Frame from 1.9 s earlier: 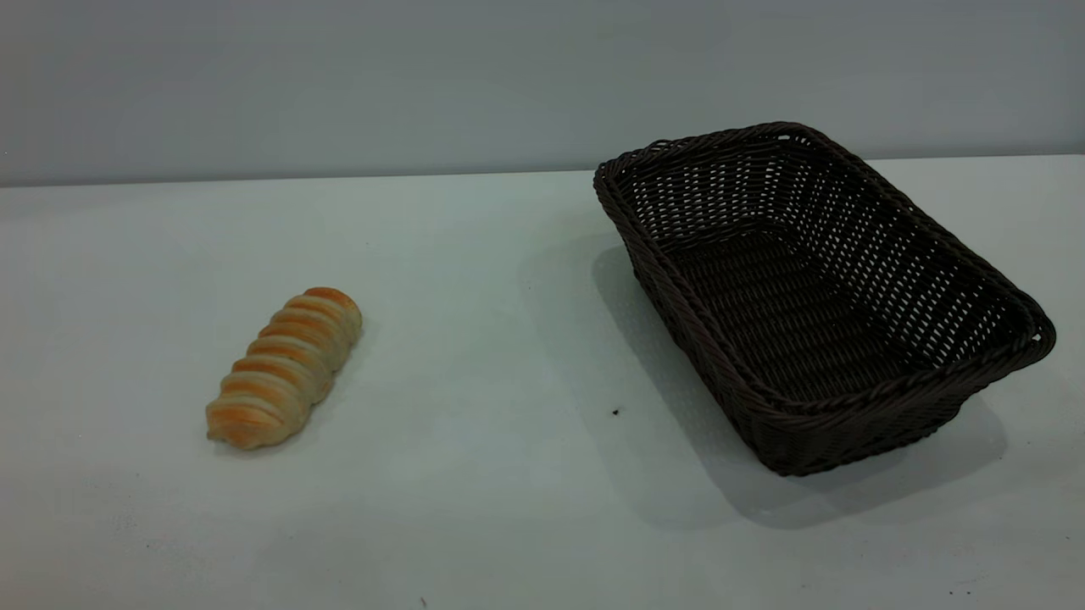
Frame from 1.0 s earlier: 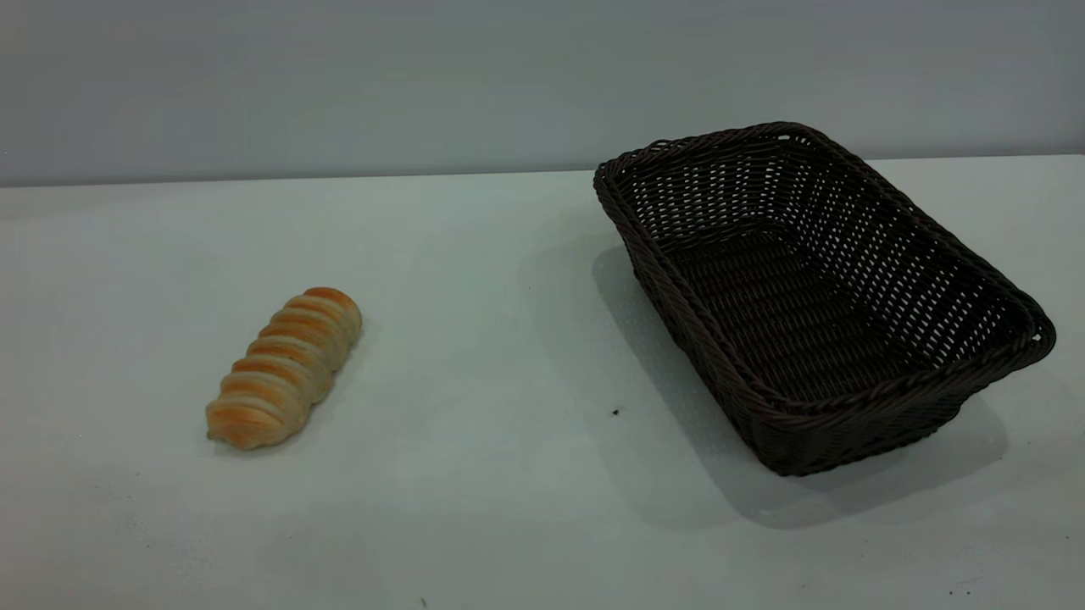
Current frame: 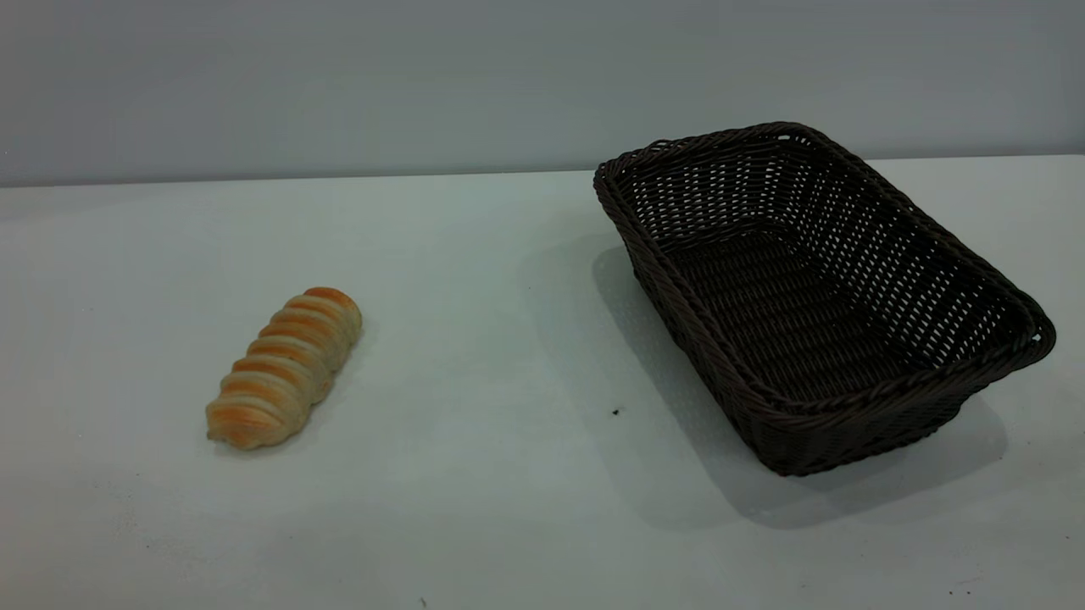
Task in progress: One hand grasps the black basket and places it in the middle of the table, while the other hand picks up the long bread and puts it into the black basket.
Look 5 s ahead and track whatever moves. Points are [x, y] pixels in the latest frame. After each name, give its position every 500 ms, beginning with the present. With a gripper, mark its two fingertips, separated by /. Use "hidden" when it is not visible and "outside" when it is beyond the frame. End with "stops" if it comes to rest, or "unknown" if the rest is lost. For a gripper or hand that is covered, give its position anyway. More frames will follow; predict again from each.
black wicker basket: [814, 300] [814, 300] [814, 300] [814, 300] [814, 300] [814, 300] [814, 300] [789, 303] [750, 305] [694, 345] [582, 384]
robot's right gripper: outside outside outside outside outside [972, 278]/[1055, 333] [941, 332]/[1015, 395] [916, 362]/[976, 417] [934, 364]/[949, 376] [914, 348]/[929, 355] [757, 340]/[772, 342]

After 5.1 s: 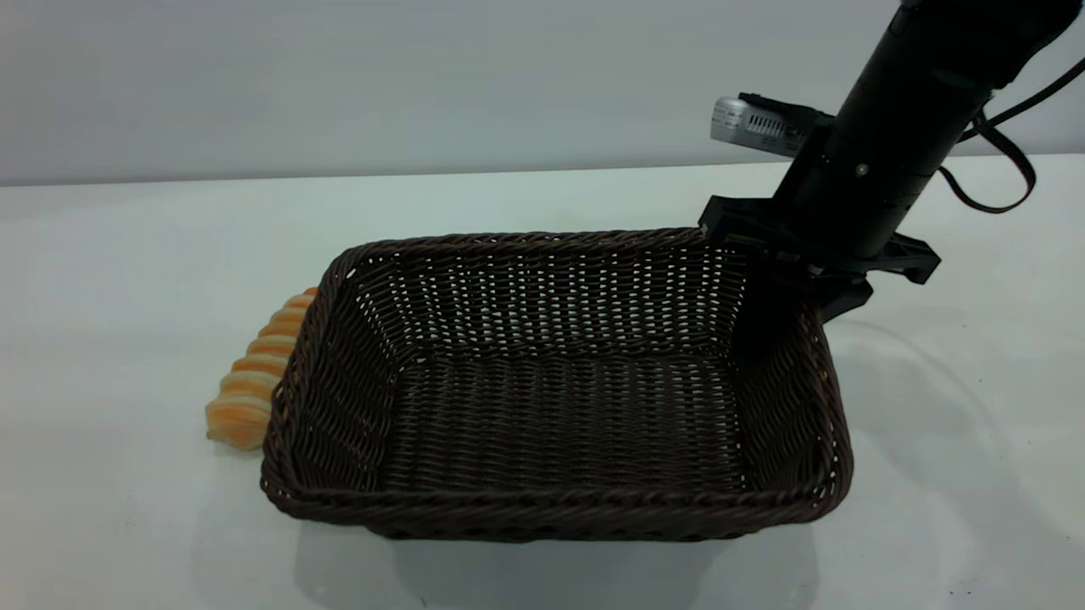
long ridged bread: [285, 368] [285, 368] [285, 368] [285, 368] [285, 368] [285, 366] [285, 355] [332, 304] [439, 202] [543, 327] [616, 407]
robot's left gripper: outside outside outside outside [55, 297]/[129, 290] [209, 358]/[261, 354] [233, 413]/[273, 409] [241, 224]/[248, 222] [388, 236]/[393, 235] [447, 257]/[487, 256] outside
robot's right gripper: [749, 342]/[765, 344] [727, 293]/[790, 305] [897, 150]/[968, 140] outside outside outside outside outside outside outside outside

